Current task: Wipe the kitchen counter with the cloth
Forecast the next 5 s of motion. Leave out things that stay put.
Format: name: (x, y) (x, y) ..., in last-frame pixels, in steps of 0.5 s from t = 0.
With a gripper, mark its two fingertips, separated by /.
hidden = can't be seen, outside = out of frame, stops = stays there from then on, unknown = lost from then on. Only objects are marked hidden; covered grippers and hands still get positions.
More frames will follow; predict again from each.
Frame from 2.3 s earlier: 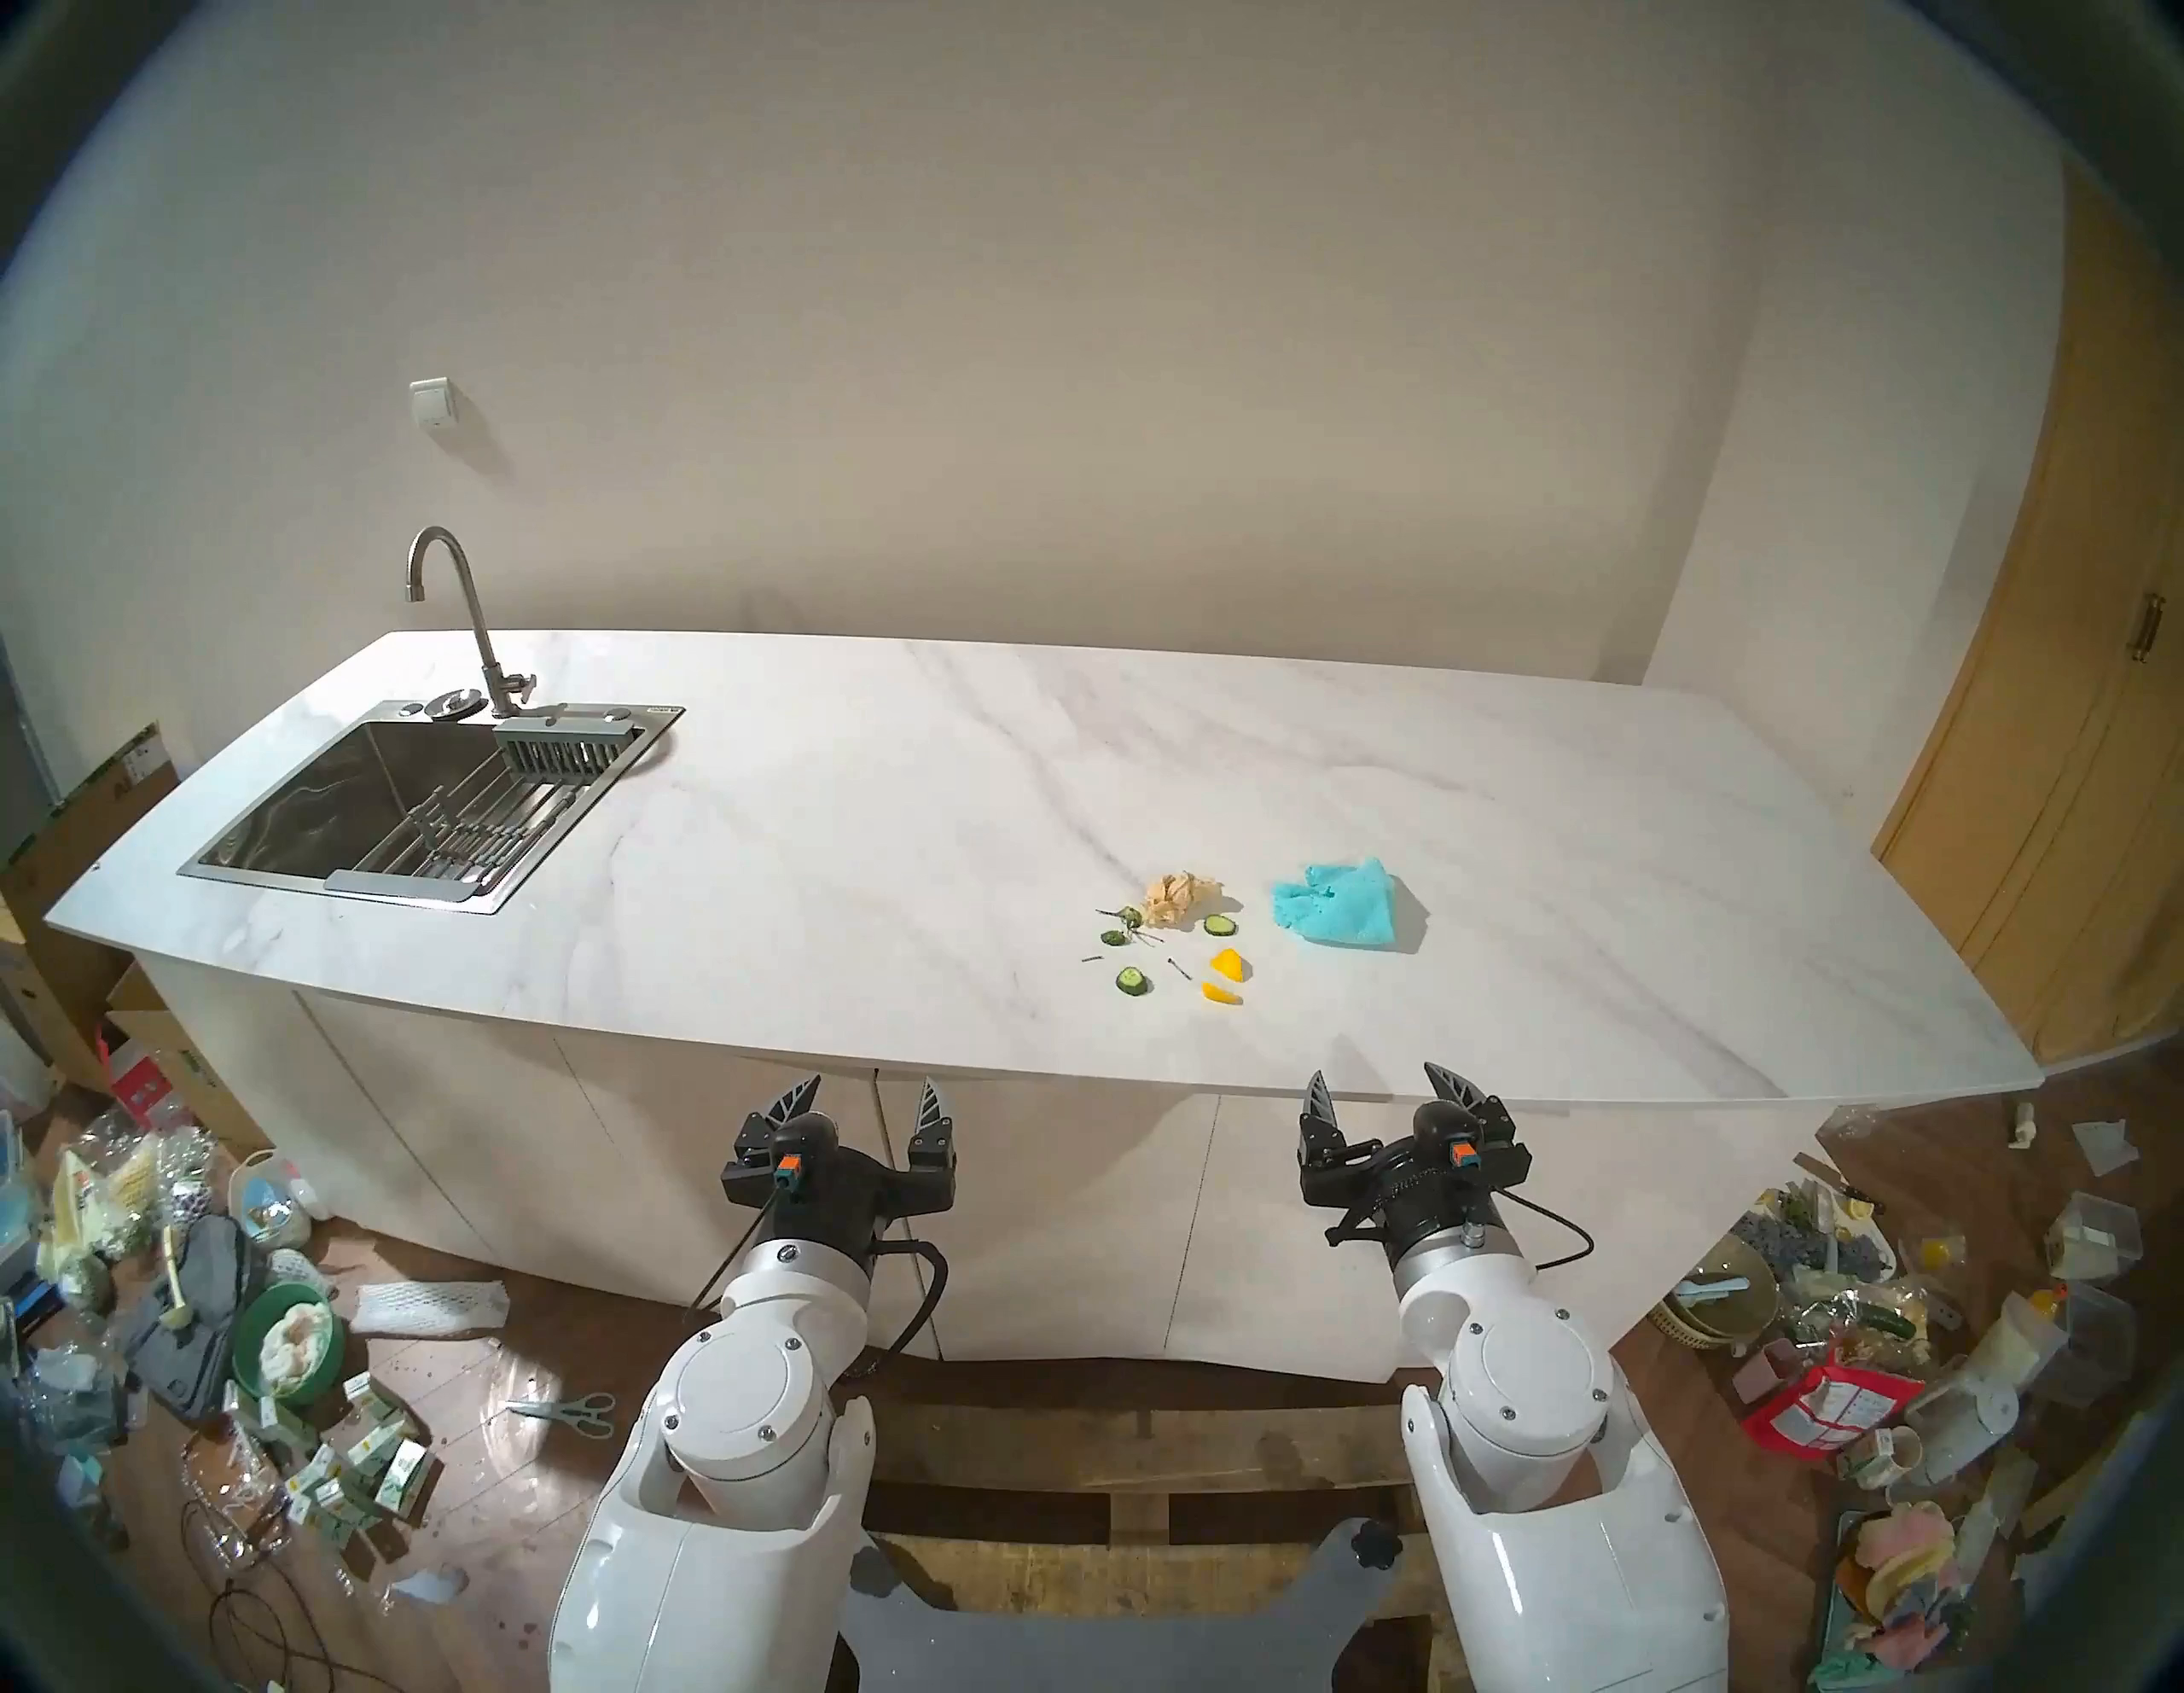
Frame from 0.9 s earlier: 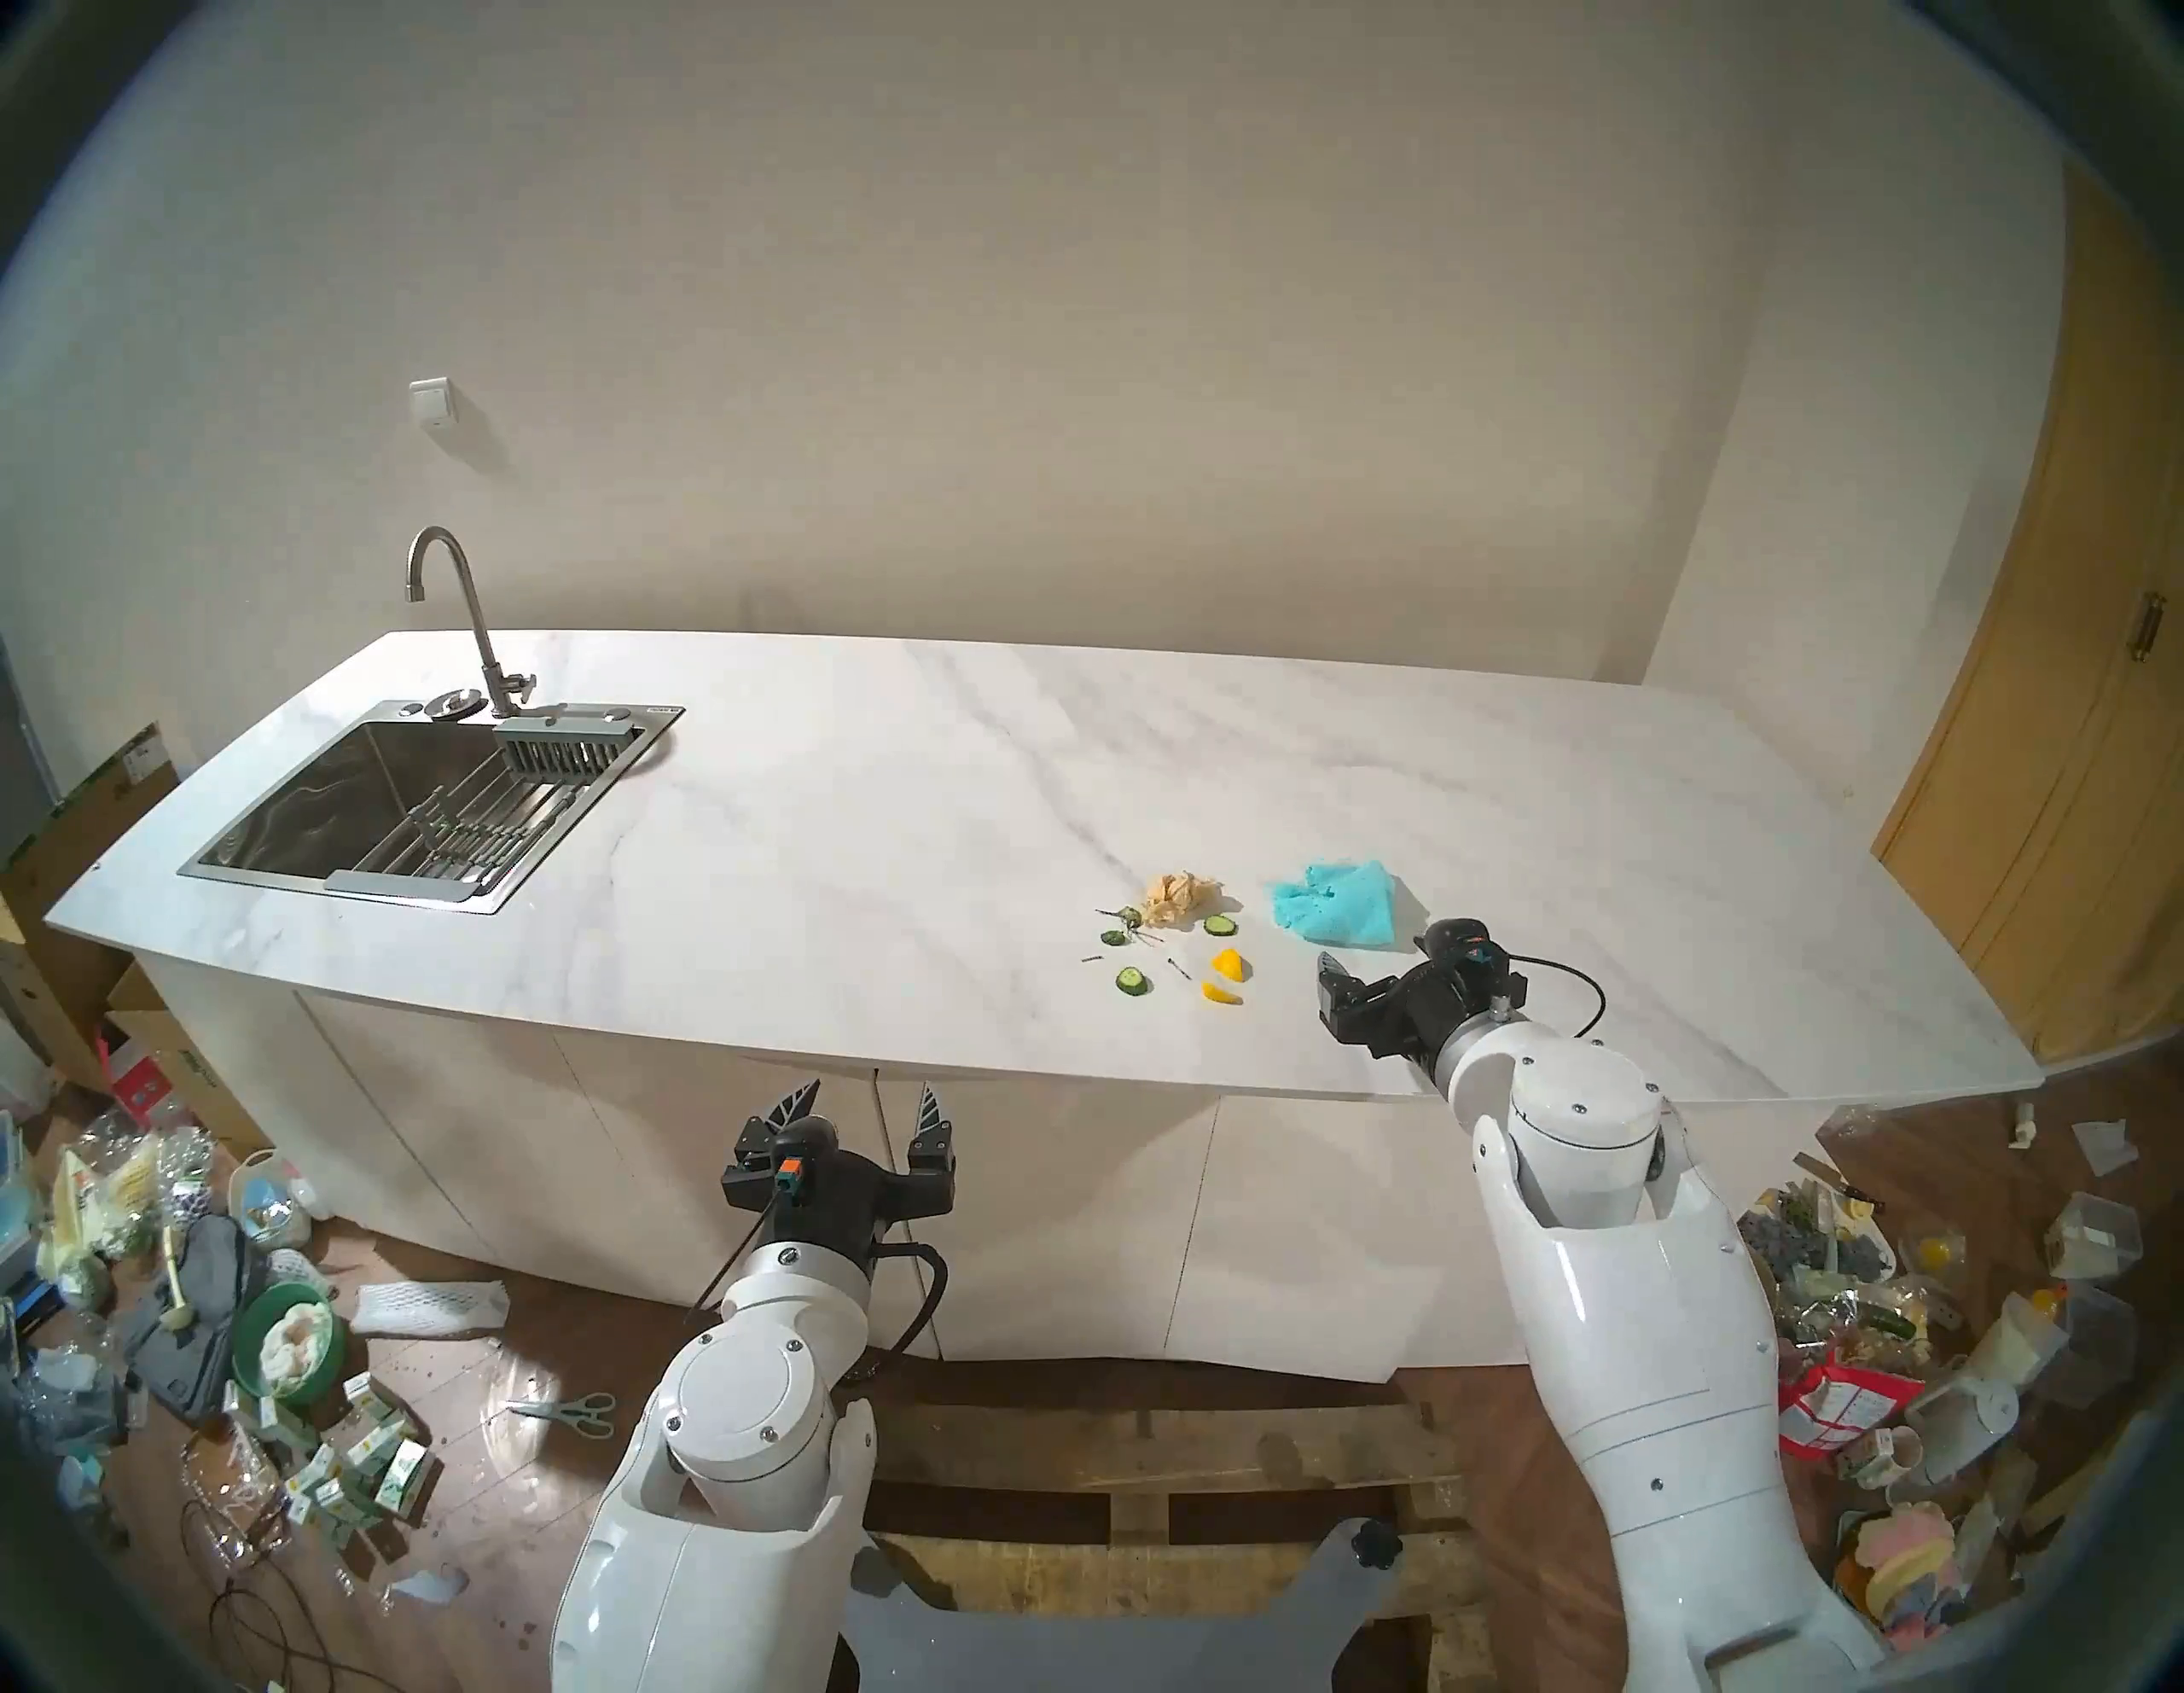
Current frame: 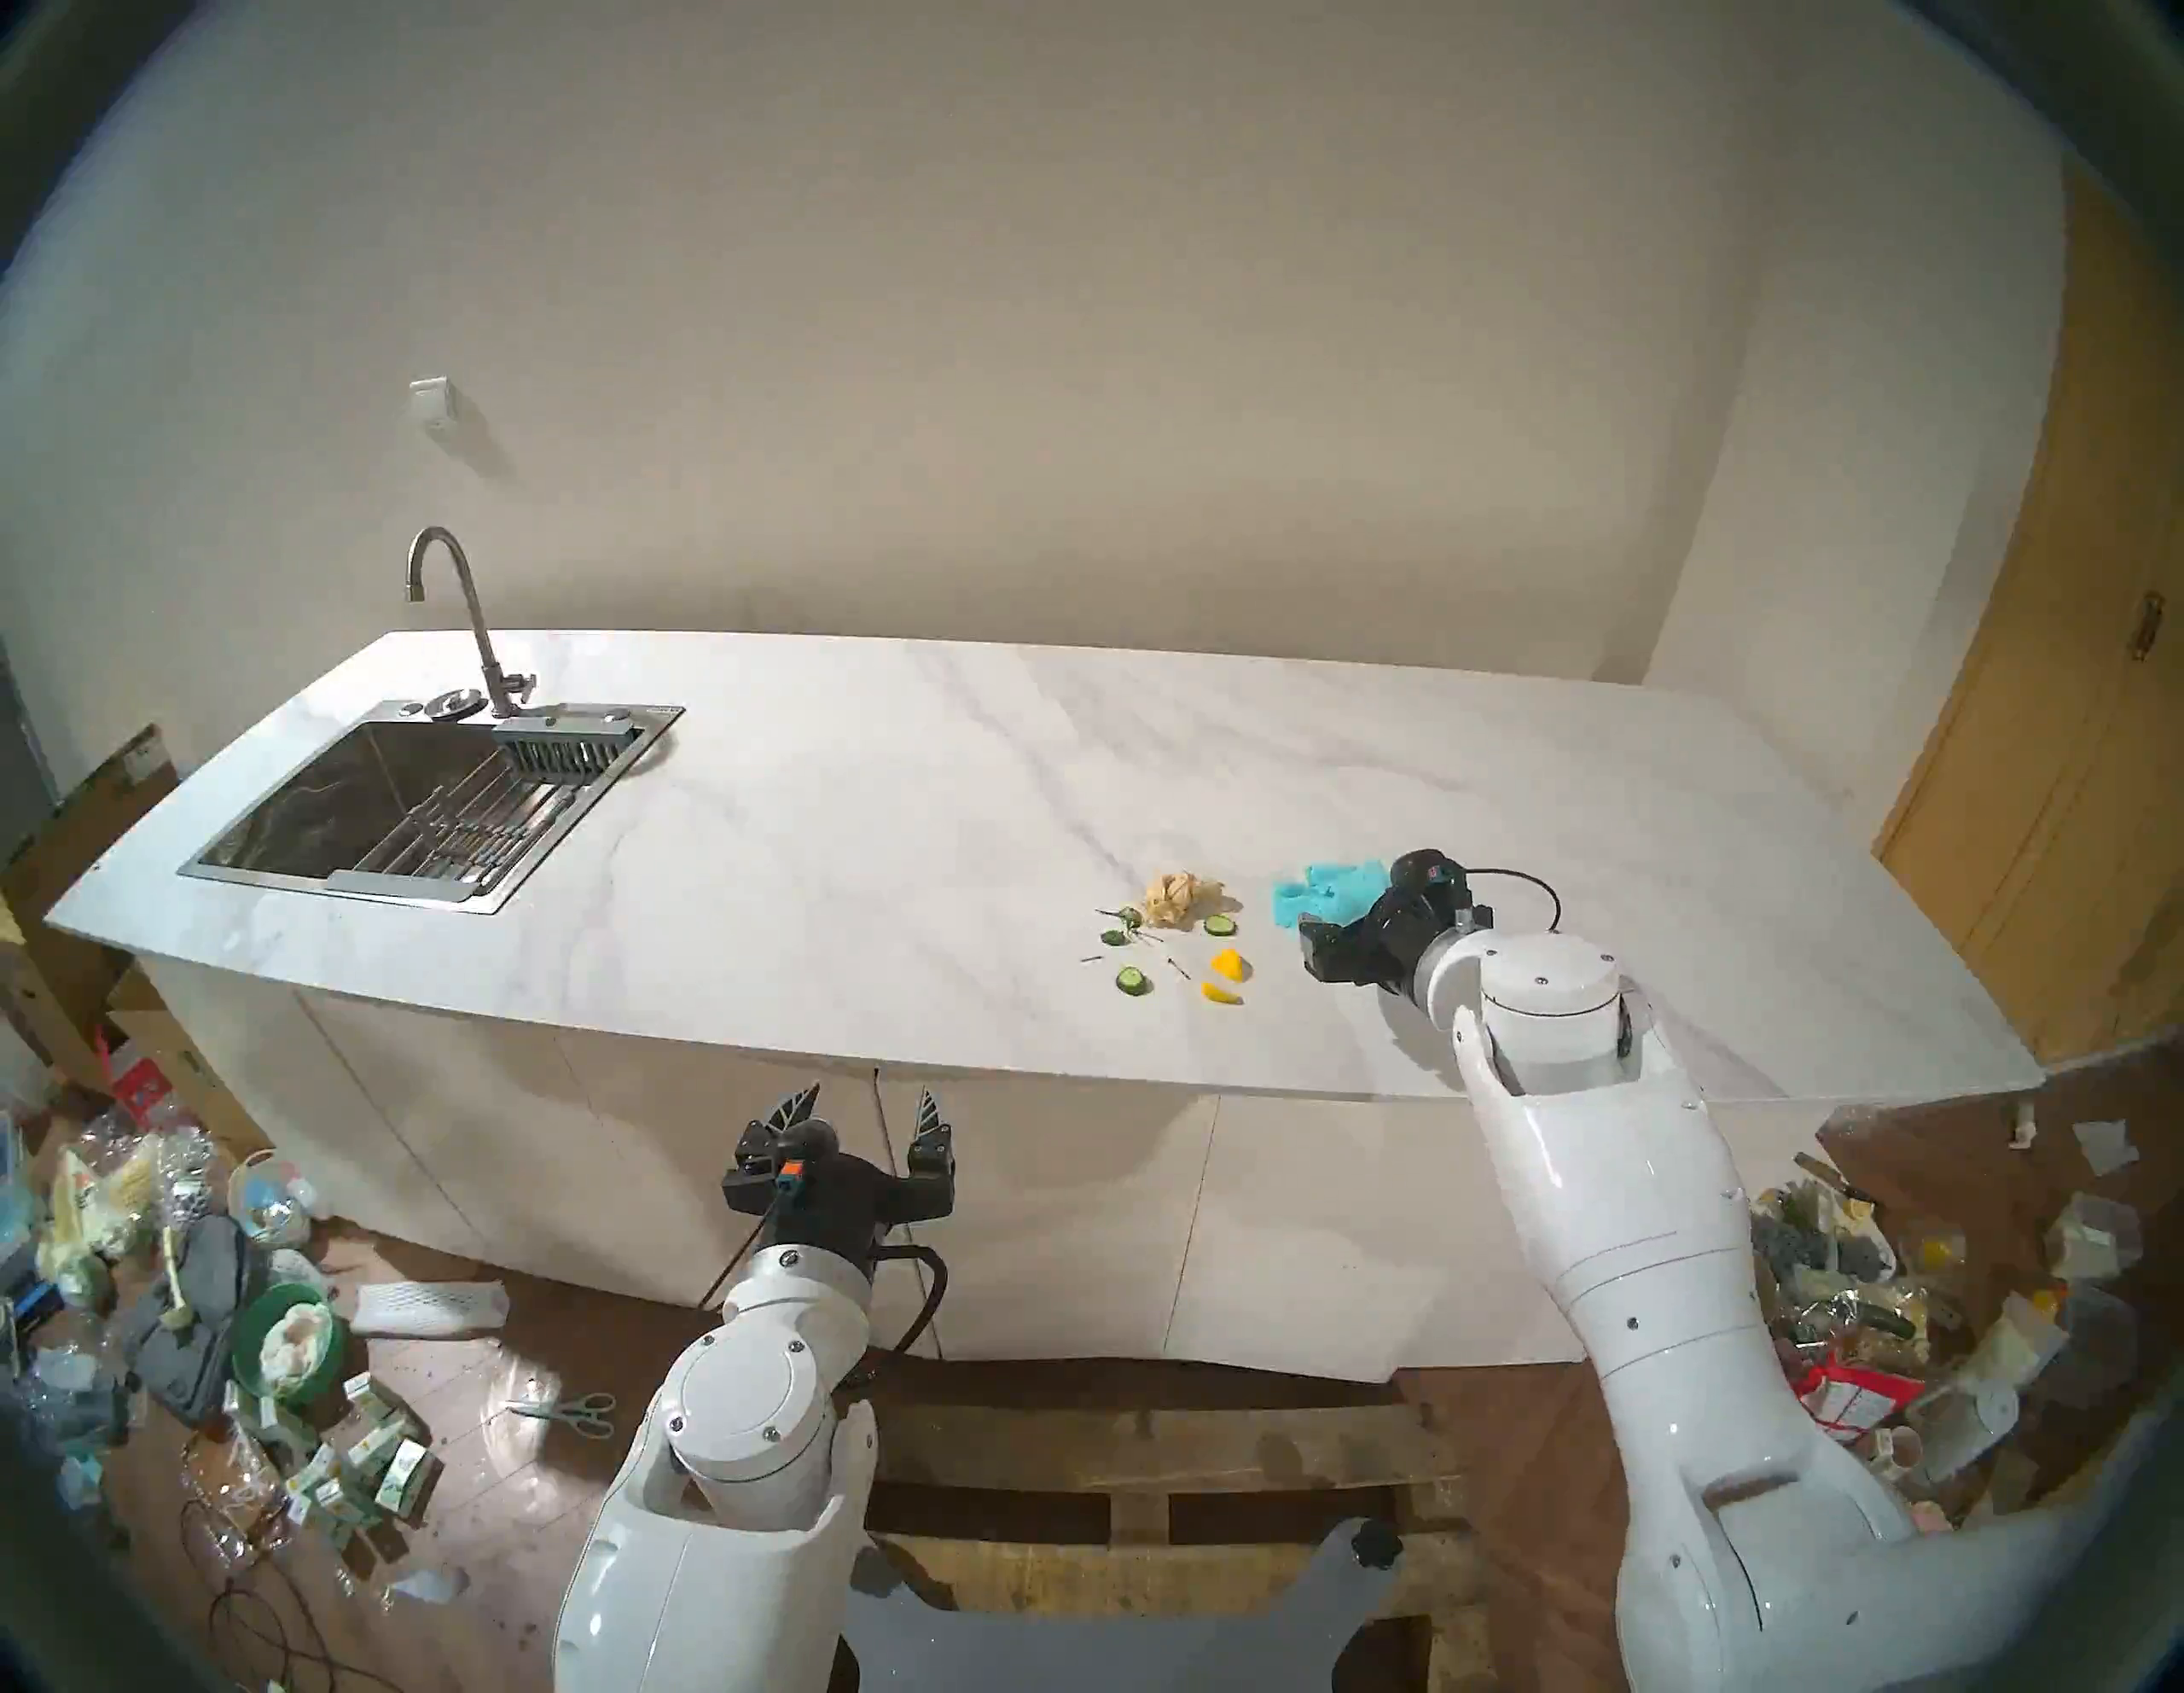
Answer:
turquoise cloth: (1338, 905) (1338, 905) (1338, 905) (1335, 899) (1340, 890) (1333, 888) (1323, 890) (1312, 891) (1250, 895) (1175, 900) (1099, 906)
crumpled tan scrap: (1181, 901) (1181, 901) (1181, 901) (1181, 901) (1181, 901) (1181, 901) (1181, 901) (1181, 901) (1147, 904) (1104, 907) (1036, 917)
thin cucumber slice: (1218, 925) (1218, 925) (1218, 925) (1218, 925) (1218, 925) (1218, 925) (1218, 925) (1218, 925) (1190, 935) (1154, 947) hidden
green pepper stems: (1119, 932) (1119, 932) (1119, 932) (1119, 932) (1119, 932) (1119, 932) (1119, 932) (1119, 932) (1108, 933) (1095, 935) (1035, 949)
robot's right gripper: (1381, 904)/(1301, 926) (1386, 903)/(1309, 922) (1392, 907)/(1317, 922) (1379, 924)/(1314, 937) (1350, 920)/(1348, 920) (1375, 911)/(1373, 913) (1361, 918)/(1360, 921) (1336, 920)/(1336, 923) (1279, 927)/(1278, 929) (1197, 935)/(1196, 938) (1086, 947)/(1085, 950)

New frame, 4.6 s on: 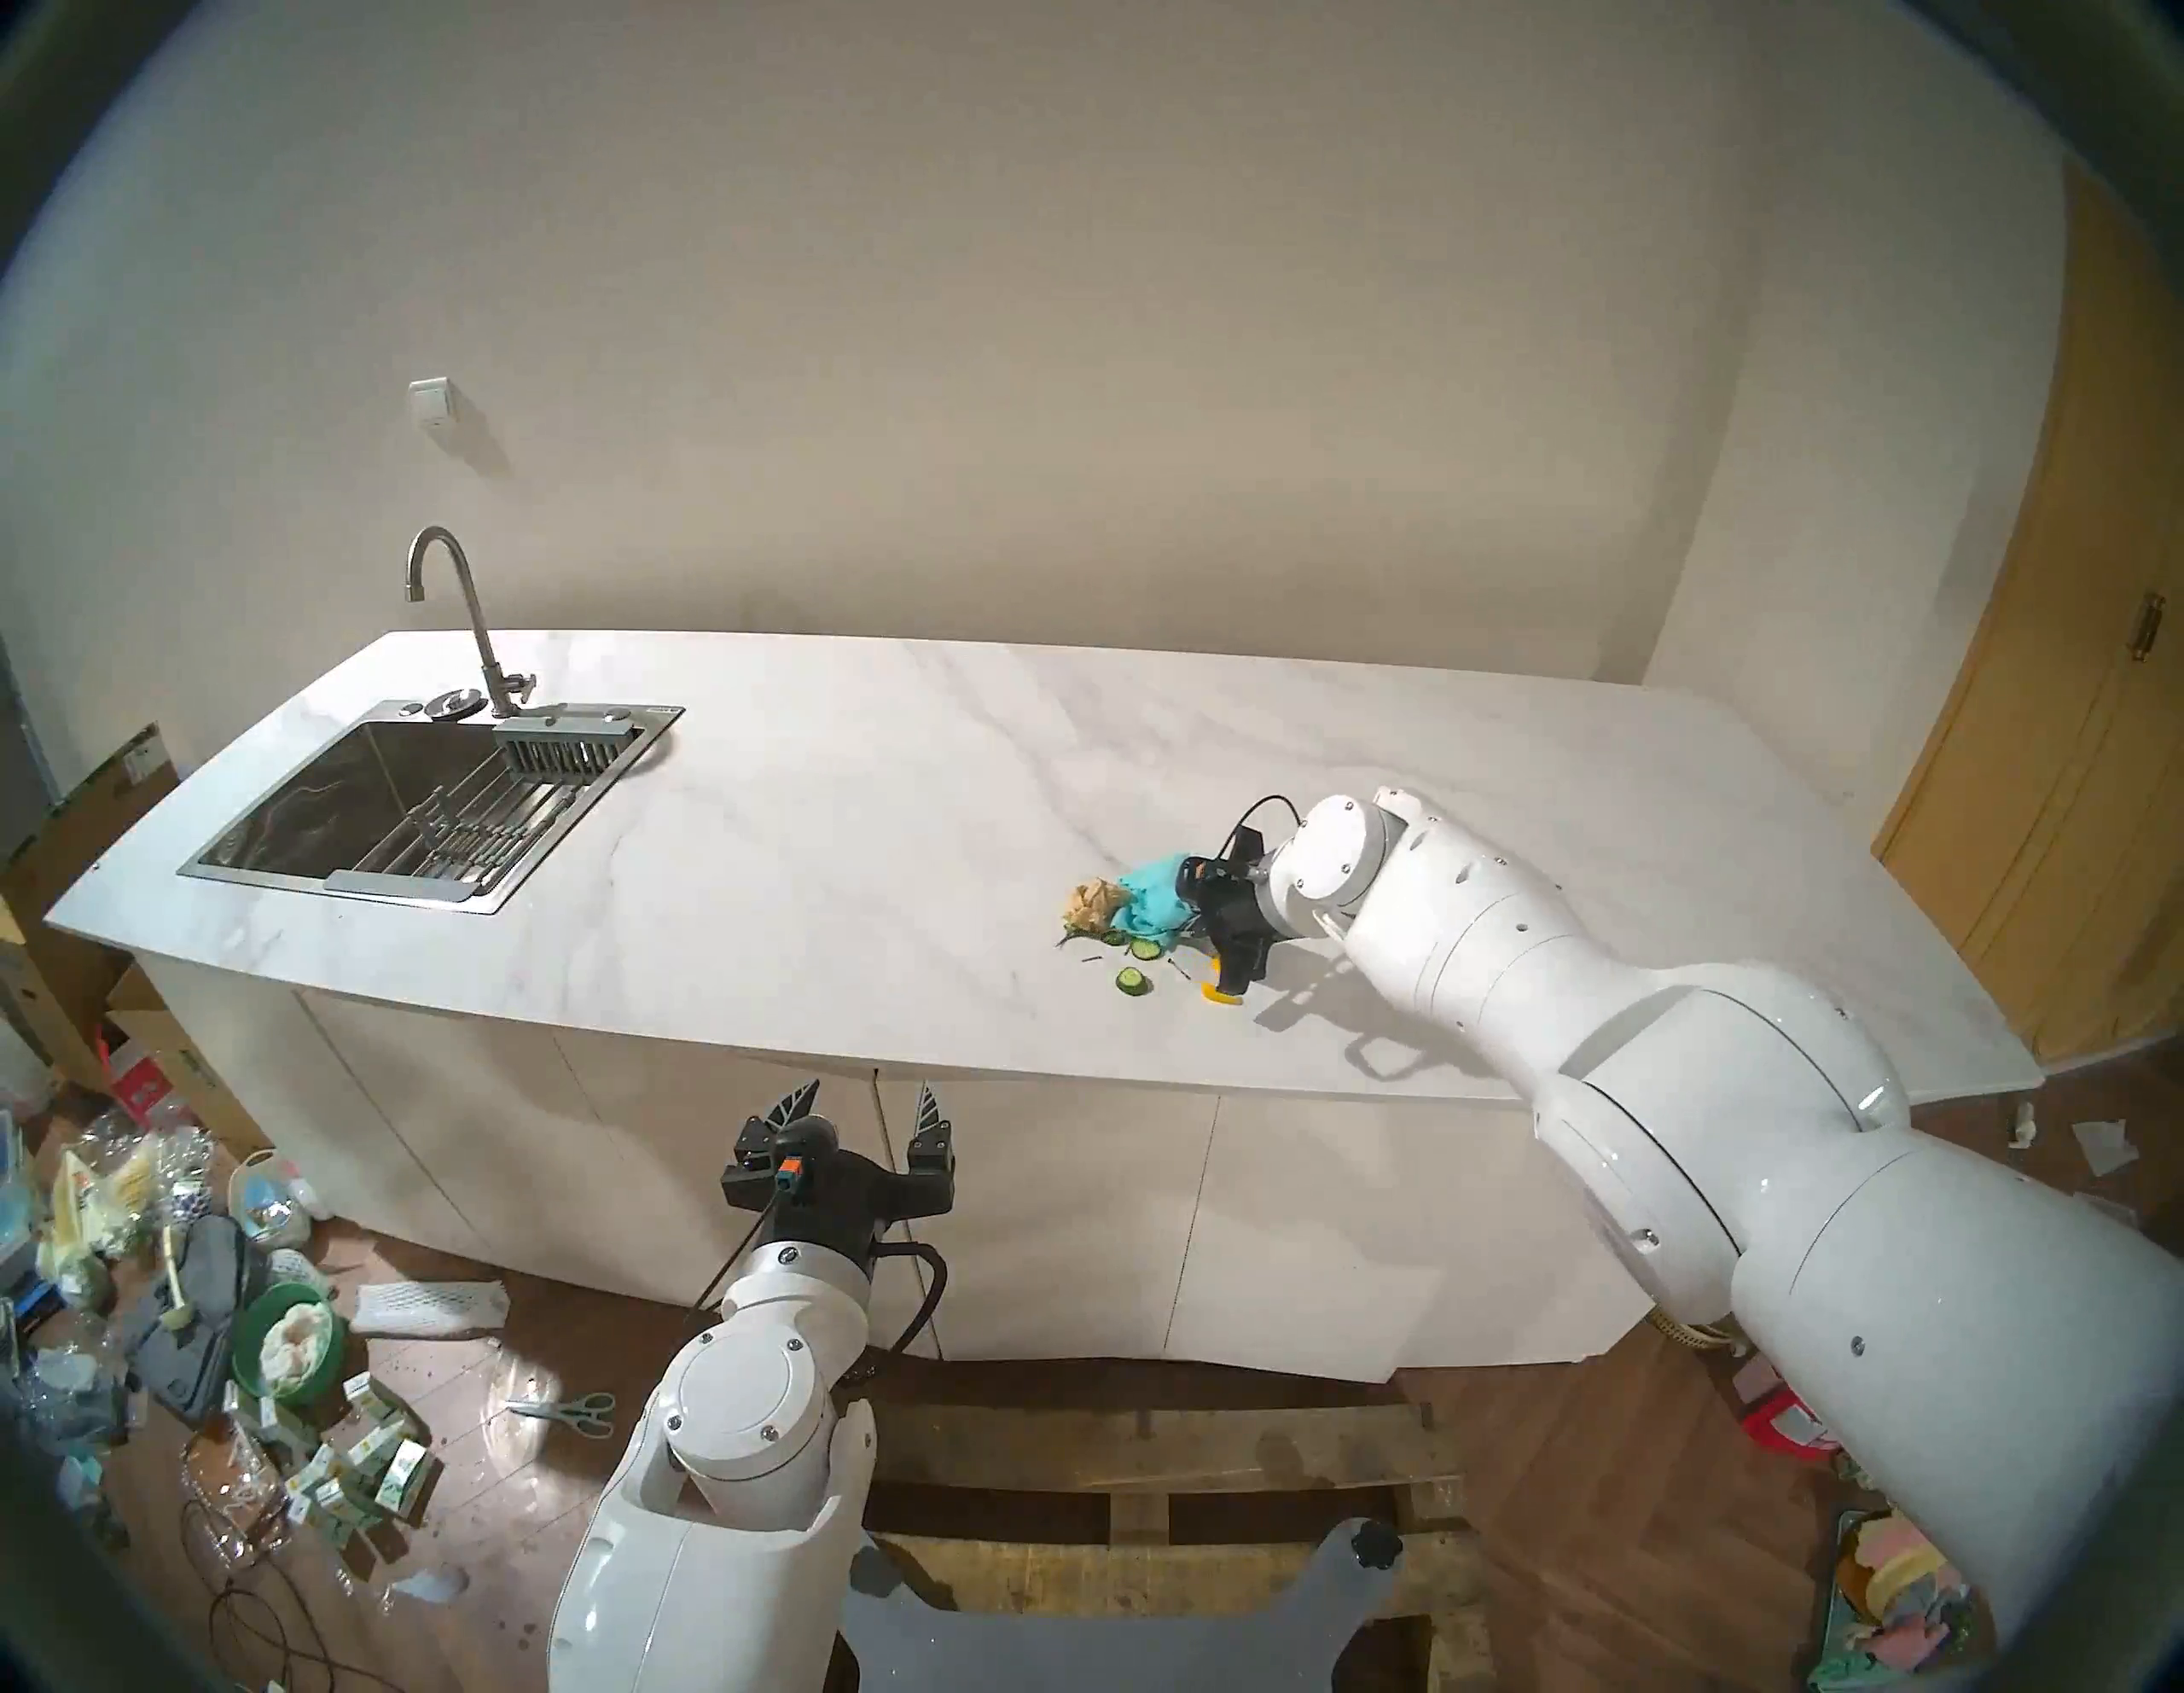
turquoise cloth: (1160, 901) (1084, 907) (1136, 889) (1200, 873) (1259, 850) (1316, 860) (1334, 897) (1327, 937) (1321, 976) (1244, 968) (1167, 959)
crumpled tan scrap: (1095, 908) (1021, 919) stops
round orange peel piece: hidden hidden (1228, 966) (1228, 966) (1228, 966) (1228, 966) (1228, 966) (1228, 966) (1228, 966) (1188, 951) (1147, 935)
green pepper stems: (1092, 935) (1021, 952) stops
robot's right gripper: (1172, 938)/(1171, 941) (1082, 942)/(1082, 945) (1147, 917)/(1146, 920) (1219, 891)/(1218, 894) (1268, 862)/(1266, 865) (1341, 878)/(1340, 881) (1373, 927)/(1373, 930) (1375, 984)/(1375, 988) (1340, 1007)/(1340, 1010) (1259, 1016)/(1258, 1019) (1188, 986)/(1187, 989)

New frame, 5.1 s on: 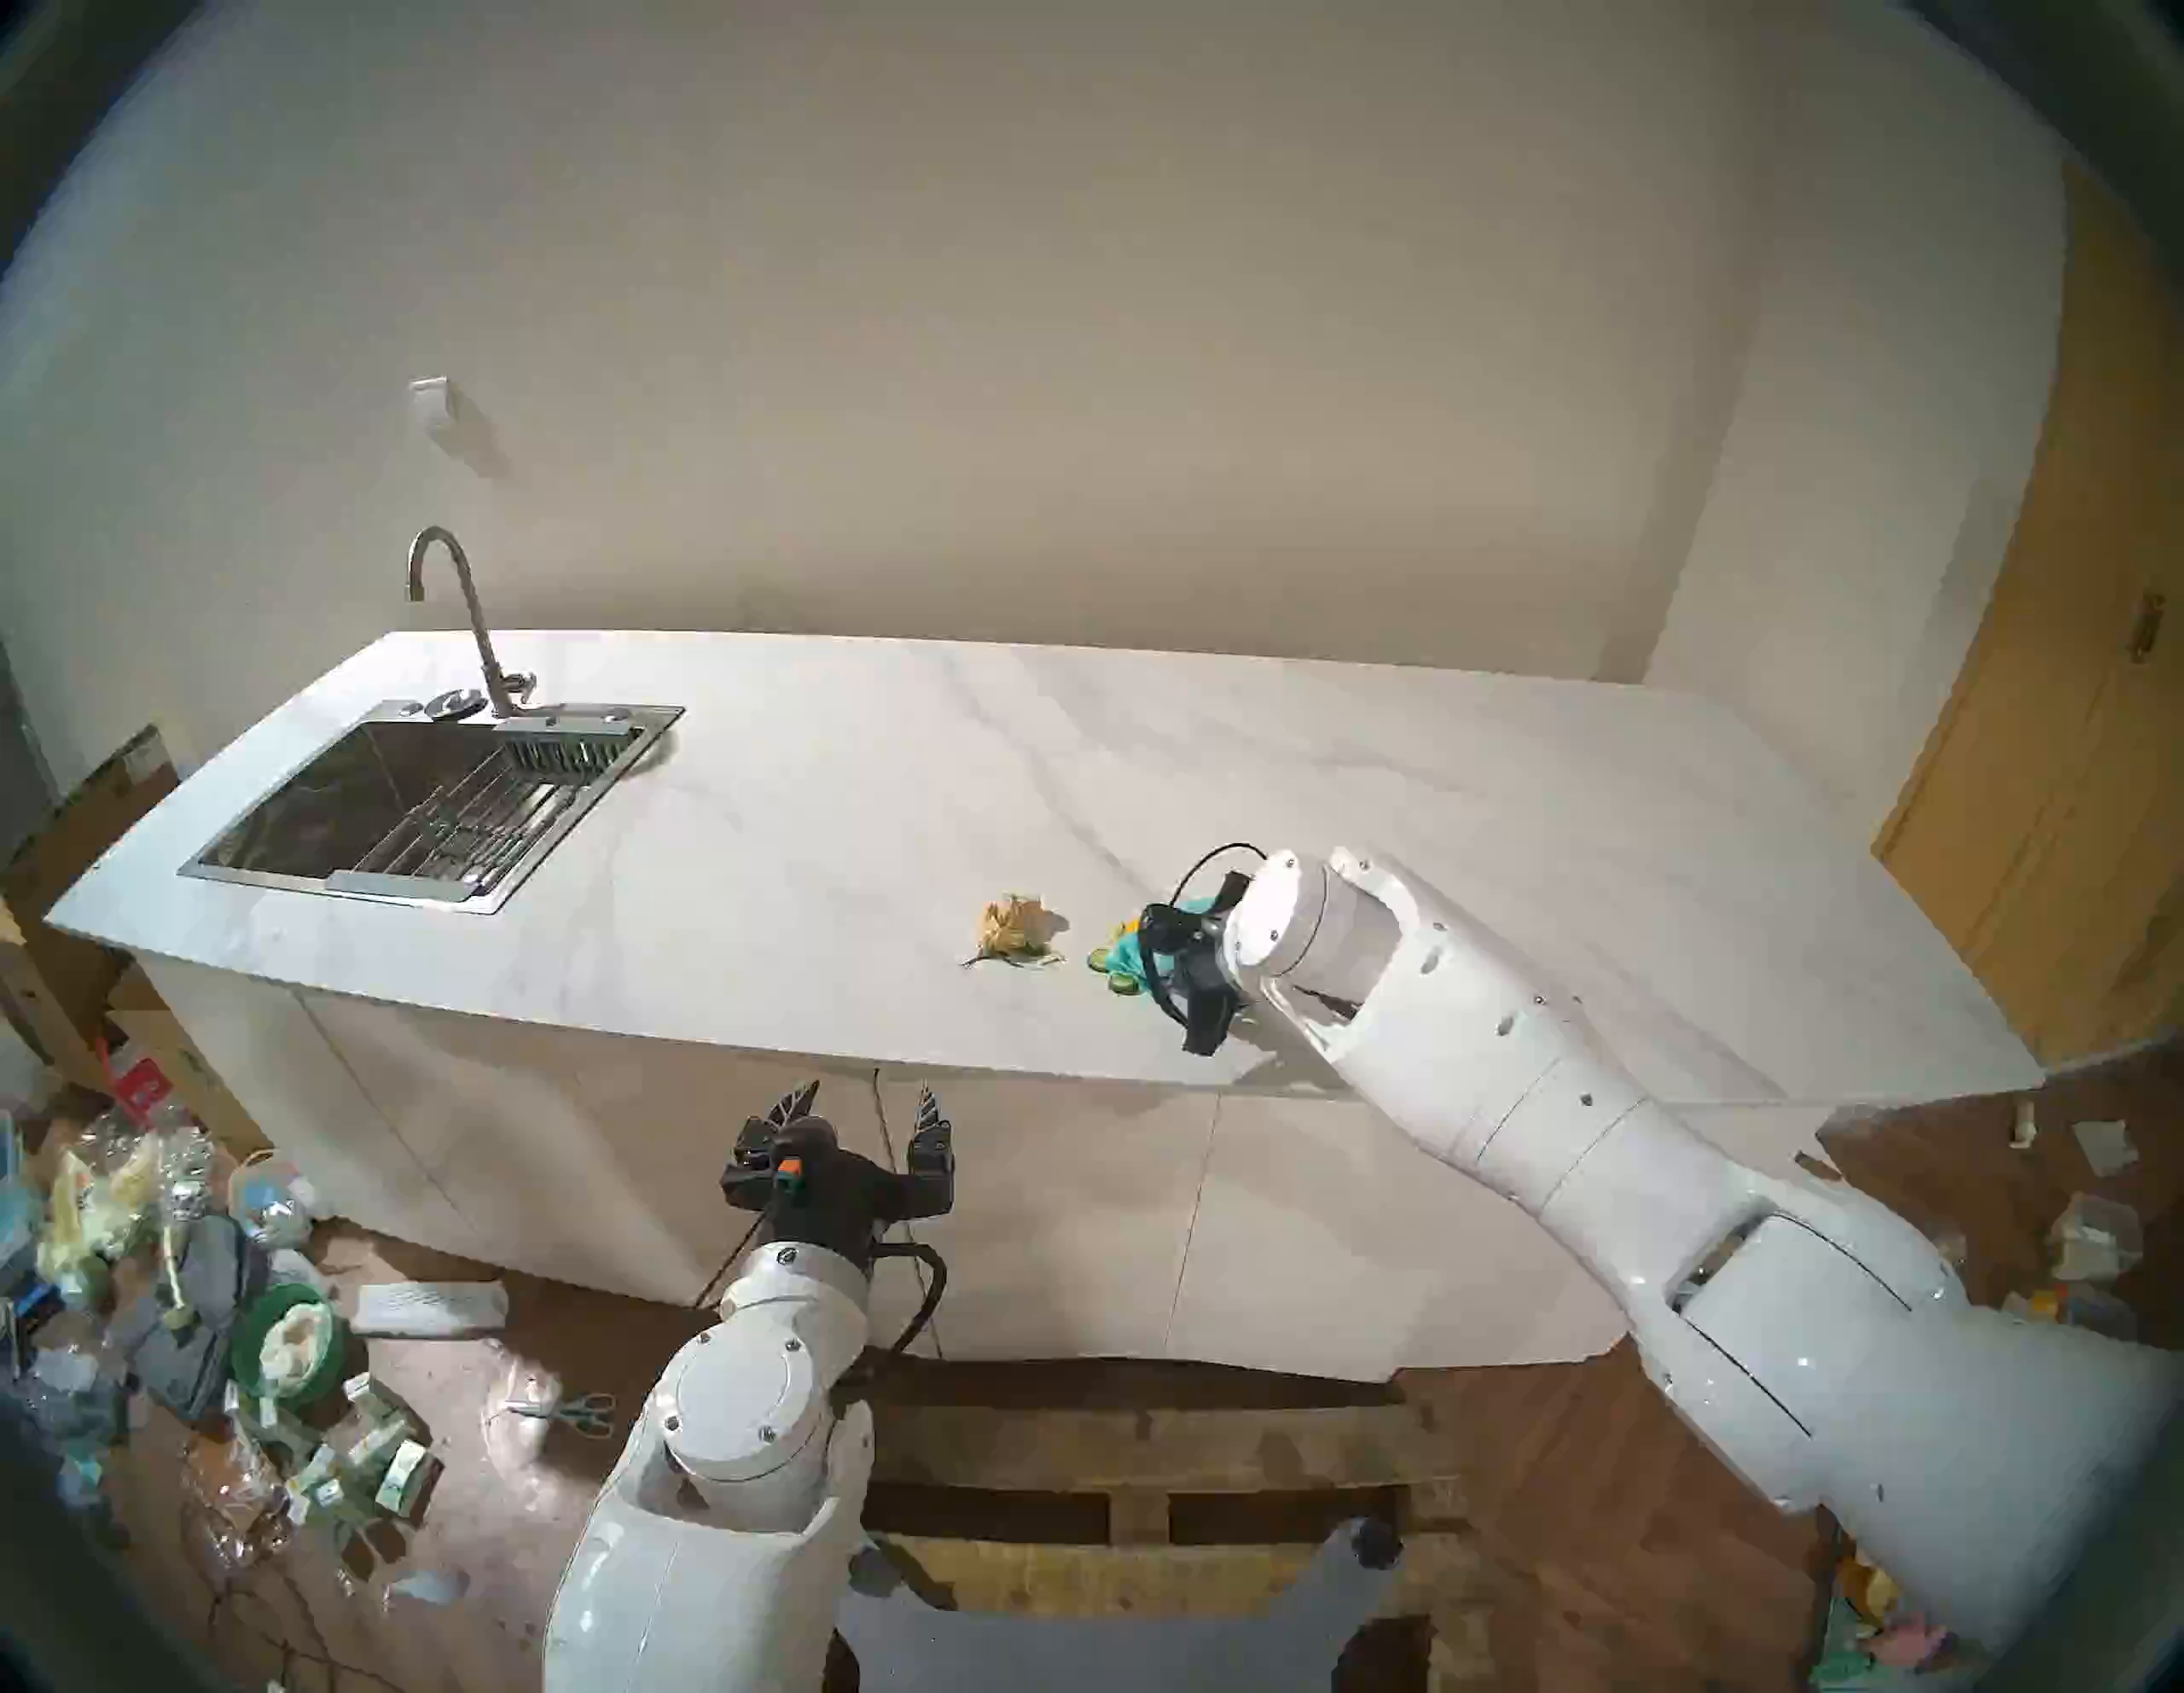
turquoise cloth: (1147, 956) (1075, 947) (1081, 939) (1177, 939) (1237, 932) (1242, 915) (1246, 898) (1219, 899) (1145, 927) (1122, 935) (1198, 932)
thick cucumber slice: (1119, 983) (1060, 986) stops
thin cucumber slice: (1099, 959) (1035, 969) stops
round orange peel piece: (1130, 932) (1051, 925) hidden hidden (1187, 915) (1184, 915) (1182, 915) (1154, 925) (1088, 949) (1059, 959) (1058, 959)
narrow orange peel strip: hidden hidden hidden hidden (1184, 925) hidden hidden hidden hidden (1071, 966) (1071, 966)
robot's right gripper: (1172, 983)/(1172, 987) (1081, 982)/(1080, 985) (1082, 969)/(1081, 972) (1215, 957)/(1214, 960) (1278, 950)/(1277, 953) (1332, 920)/(1331, 924) (1300, 924)/(1299, 927) (1208, 931)/(1208, 934) (1159, 968)/(1158, 971) (1100, 982)/(1099, 985) (1238, 957)/(1237, 960)

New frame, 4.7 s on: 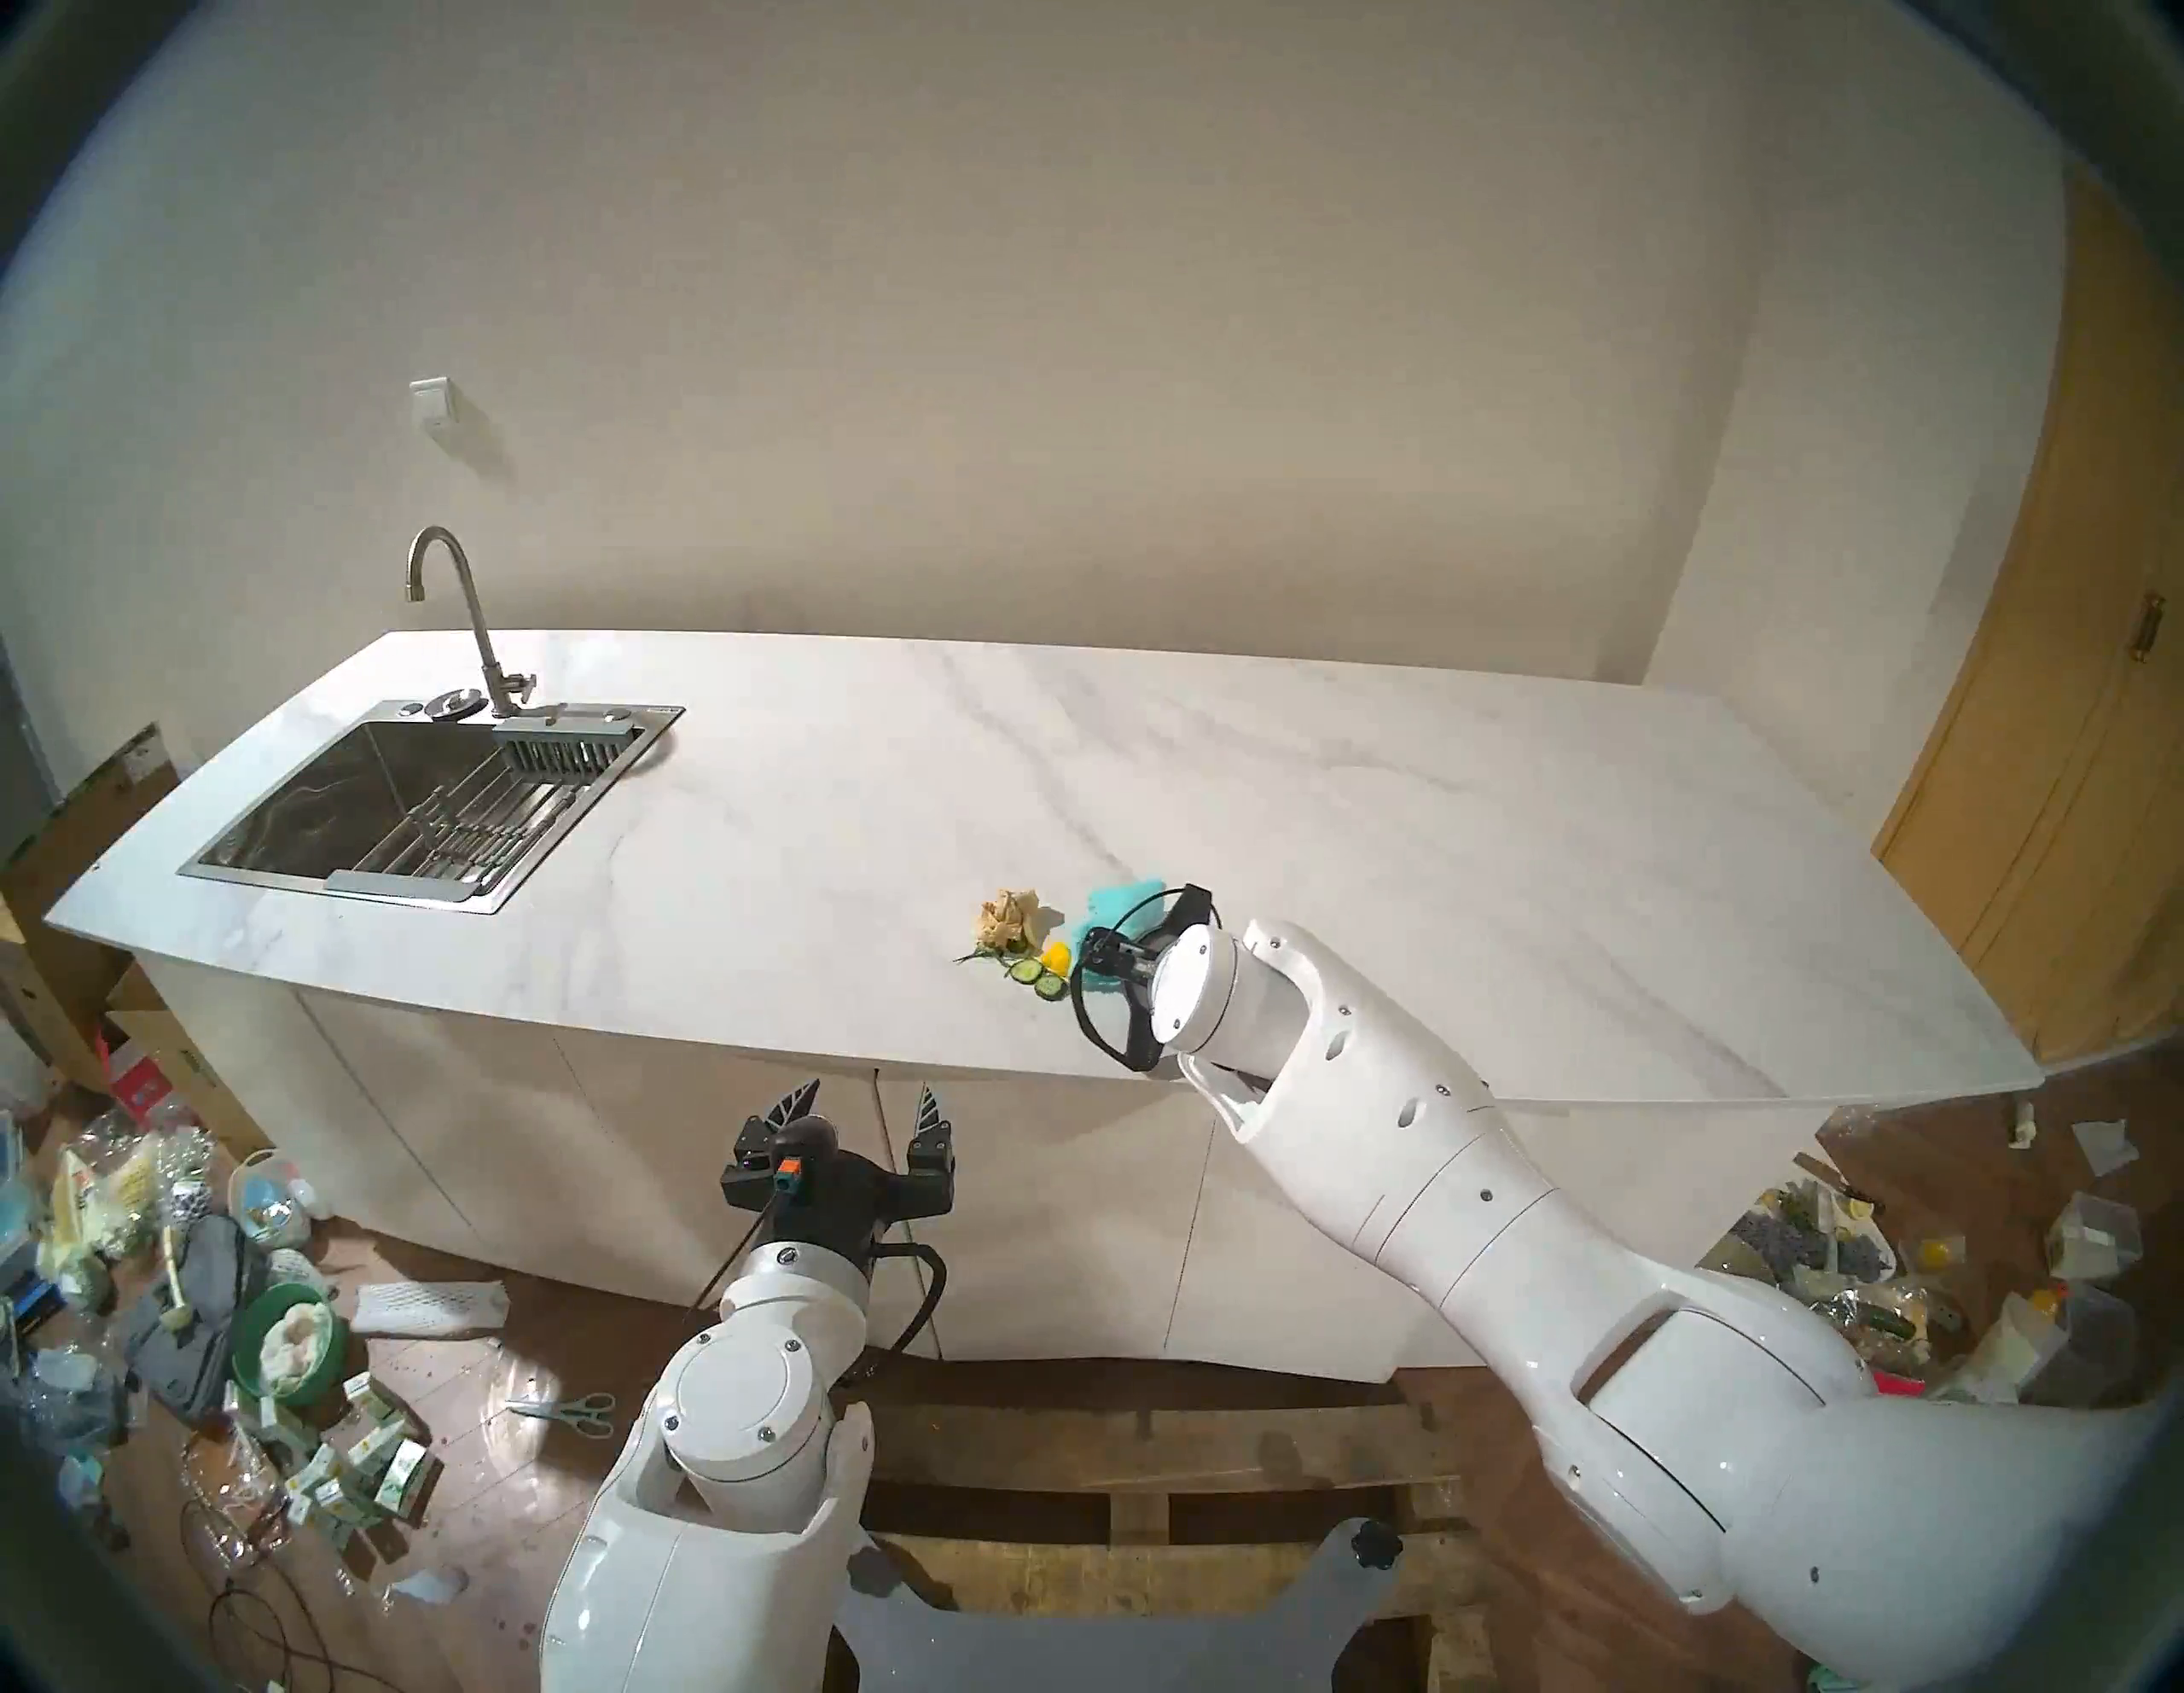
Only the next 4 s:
turquoise cloth: (1126, 932) (1246, 932) (1308, 933) (1333, 935) (1358, 938) (1376, 940) (1388, 943) stops
robot's right gripper: (1135, 970)/(1134, 974) (1285, 958)/(1283, 961) (1312, 955)/(1310, 957) (1374, 882)/(1372, 885) (1393, 930)/(1392, 933) (1426, 911)/(1383, 977) (1521, 921)/(1479, 992) (1560, 877)/(1492, 923) (1605, 871)/(1524, 906)

